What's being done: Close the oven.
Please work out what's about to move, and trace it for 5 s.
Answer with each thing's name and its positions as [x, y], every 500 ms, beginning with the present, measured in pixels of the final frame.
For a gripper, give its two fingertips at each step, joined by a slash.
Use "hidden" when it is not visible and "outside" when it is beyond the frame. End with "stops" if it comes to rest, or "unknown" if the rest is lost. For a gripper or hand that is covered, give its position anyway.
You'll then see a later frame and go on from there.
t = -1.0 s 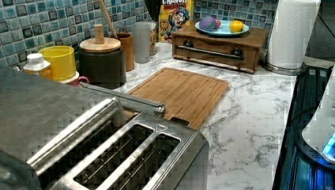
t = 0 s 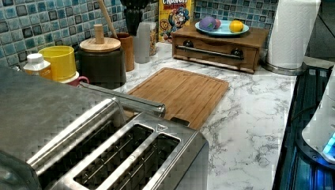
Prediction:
toaster oven door: [102, 120] [102, 120] [102, 120] [102, 120] [102, 120] [102, 120] [100, 118] [98, 115] [96, 113] [88, 108] [78, 107]
black robot gripper: [132, 35]/[135, 36] [130, 68]/[133, 69] [136, 90]/[139, 91] [132, 90]/[135, 91] [124, 97]/[128, 98] [121, 101]/[125, 102] [119, 97]/[123, 98] [117, 92]/[121, 93] [115, 87]/[119, 88] [96, 75]/[100, 76] [71, 75]/[76, 76]

